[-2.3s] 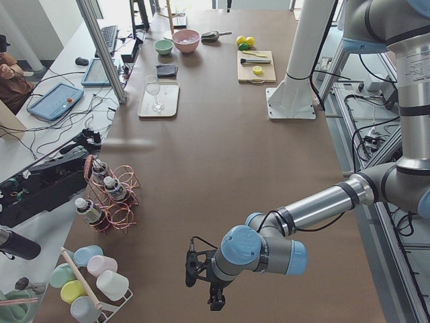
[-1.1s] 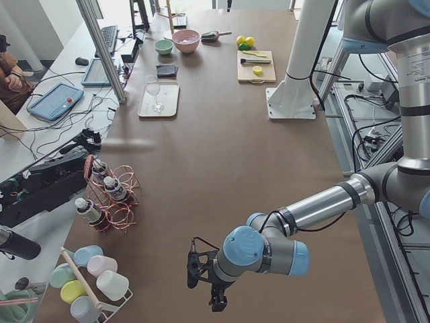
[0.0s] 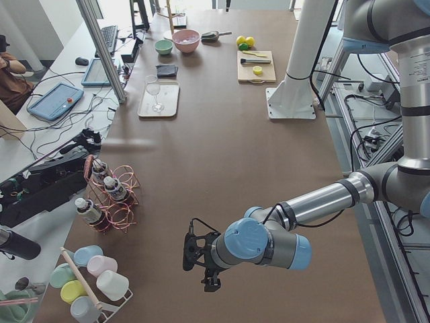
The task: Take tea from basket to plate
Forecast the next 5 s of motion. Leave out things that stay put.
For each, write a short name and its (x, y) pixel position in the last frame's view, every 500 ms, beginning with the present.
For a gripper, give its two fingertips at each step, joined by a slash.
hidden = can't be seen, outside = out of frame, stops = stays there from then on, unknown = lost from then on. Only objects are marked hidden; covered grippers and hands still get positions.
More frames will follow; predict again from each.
robot's left gripper: (204, 281)/(205, 251) (205, 267)/(207, 239) (202, 258)/(204, 231) (199, 254)/(201, 228) (200, 255)/(202, 229) (196, 253)/(197, 226) (162, 230)/(154, 205) (135, 210)/(118, 190) (119, 198)/(97, 185) (109, 180)/(83, 170) (98, 170)/(70, 164)
robot's right gripper: (228, 12)/(228, 7) (226, 12)/(226, 6) (218, 11)/(220, 5) (211, 11)/(213, 6) stops

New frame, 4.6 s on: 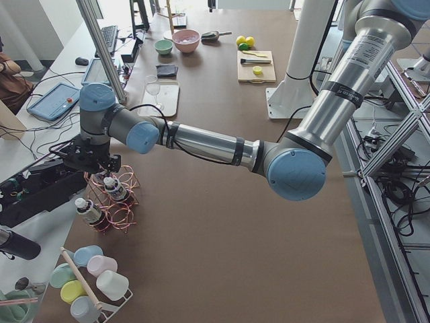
copper wire basket: (113, 196) (113, 196) (113, 196) (113, 196) (115, 194) (116, 191) (124, 171) (145, 140) (176, 111) (200, 88) (207, 88)
tea bottle: (105, 176) (105, 176) (105, 176) (105, 176) (106, 173) (106, 170) (113, 150) (135, 120) (167, 94) (193, 73) (198, 75)
tea bottle: (119, 192) (119, 192) (119, 192) (119, 192) (121, 188) (123, 185) (131, 166) (153, 136) (184, 108) (208, 86) (213, 86)
tea bottle: (93, 215) (93, 215) (93, 215) (93, 215) (94, 211) (96, 207) (105, 185) (129, 152) (162, 121) (189, 98) (196, 98)
robot's left gripper: (108, 176)/(81, 168) (95, 170)/(67, 164) (94, 170)/(66, 167) (97, 170)/(71, 167) (97, 171)/(79, 169) (93, 169)/(86, 168) (98, 143)/(91, 142) (140, 99)/(134, 98) (179, 70)/(174, 69) (200, 60)/(196, 59) (202, 51)/(197, 50)
robot's right gripper: (212, 13)/(214, 7) (212, 13)/(214, 7) (212, 13)/(214, 7) (212, 13)/(214, 7) (212, 13)/(214, 7) (212, 13)/(214, 7) (212, 13)/(215, 8) (212, 13)/(215, 8) (211, 16)/(213, 10) (209, 24)/(208, 19) (209, 25)/(205, 23)

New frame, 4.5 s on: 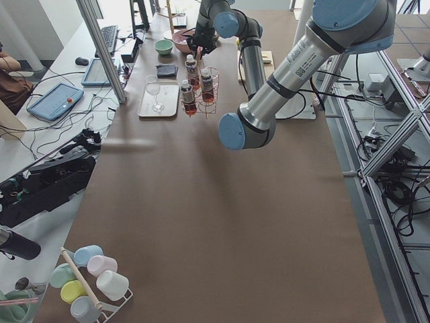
copper wire basket: (200, 88) (206, 88) (212, 88) (216, 89) (217, 90) (218, 90) (219, 92) stops
tea bottle: (193, 73) (198, 75) (203, 78) (206, 79) (207, 80) (209, 80) stops
tea bottle: (208, 86) (213, 86) (218, 85) (221, 86) (223, 87) (225, 88) stops
tea bottle: (189, 98) (195, 98) (202, 98) (206, 98) (207, 99) (209, 99) stops
robot's left gripper: (200, 60)/(195, 59) (202, 52)/(197, 51) (206, 56)/(201, 55) (209, 58)/(205, 57) (210, 59)/(206, 58) (214, 60)/(210, 59) (217, 62)/(213, 61) stops
robot's right gripper: (209, 23)/(208, 19) (209, 25)/(205, 23) (208, 23)/(201, 21) (207, 22)/(199, 19) (206, 24)/(196, 21) (203, 30)/(192, 27) (204, 38)/(193, 36) (209, 49)/(197, 46) (209, 51)/(197, 47) (210, 58)/(196, 56) (215, 59)/(201, 59)

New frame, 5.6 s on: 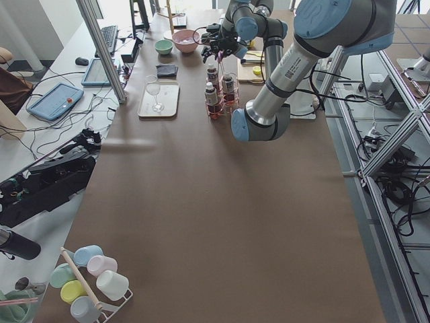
copper wire basket: (222, 92) (221, 92) (221, 91) (220, 90) (219, 89) (218, 87) (216, 87) (198, 105) (169, 142) (138, 180) (127, 198)
tea bottle: (213, 80) (213, 77) (212, 71) (211, 65) (200, 58) (187, 51) (173, 43) (155, 50) (157, 60) (161, 69) (163, 76)
tea bottle: (228, 89) (228, 88) (227, 88) (227, 87) (226, 86) (224, 86) (223, 86) (206, 104) (176, 140) (145, 176) (135, 194)
tea bottle: (212, 100) (212, 100) (212, 99) (211, 98) (209, 98) (208, 98) (205, 98) (186, 116) (152, 155) (116, 195) (105, 215)
robot's left gripper: (220, 62)/(215, 61) (220, 61)/(216, 60) (220, 60)/(216, 59) (220, 60)/(216, 59) (220, 60)/(216, 60) (220, 60)/(216, 59) (213, 58)/(209, 57) (197, 76)/(192, 74) (161, 106)/(155, 105) (119, 149)/(113, 147) (98, 176)/(91, 174)
robot's right gripper: (218, 64)/(204, 63) (219, 68)/(207, 68) (215, 68)/(210, 68) (211, 58)/(205, 57) (201, 31)/(195, 31) (189, 19)/(184, 19) (169, 30)/(165, 28) (151, 38)/(148, 36) (150, 49)/(148, 46) (156, 58)/(154, 55) (159, 62)/(157, 60)

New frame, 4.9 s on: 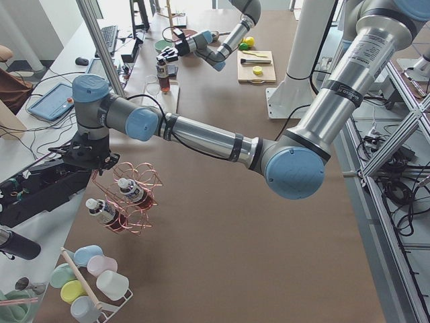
copper wire basket: (128, 197) (123, 199) (119, 201) (118, 203) (116, 205) stops
tea bottle: (136, 194) (131, 195) (126, 197) (124, 200) (123, 203) stops
tea bottle: (106, 215) (102, 216) (98, 218) (97, 220) (96, 223) stops
robot's left gripper: (101, 174)/(94, 172) (93, 175)/(86, 174) (91, 177)/(85, 176) (87, 183)/(81, 181) (91, 183)/(74, 179) (95, 177)/(69, 169) (109, 165)/(83, 157) (155, 167)/(131, 155) (186, 186)/(169, 169) (212, 218)/(202, 195) (217, 233)/(214, 209)
robot's right gripper: (159, 62)/(157, 59) (160, 63)/(158, 60) (161, 62)/(156, 57) (155, 52)/(149, 45) (156, 47)/(149, 40) (165, 49)/(157, 43) (179, 30)/(174, 26) (198, 20)/(195, 17) (210, 17)/(210, 14) (218, 15)/(219, 9) (218, 15)/(220, 9)

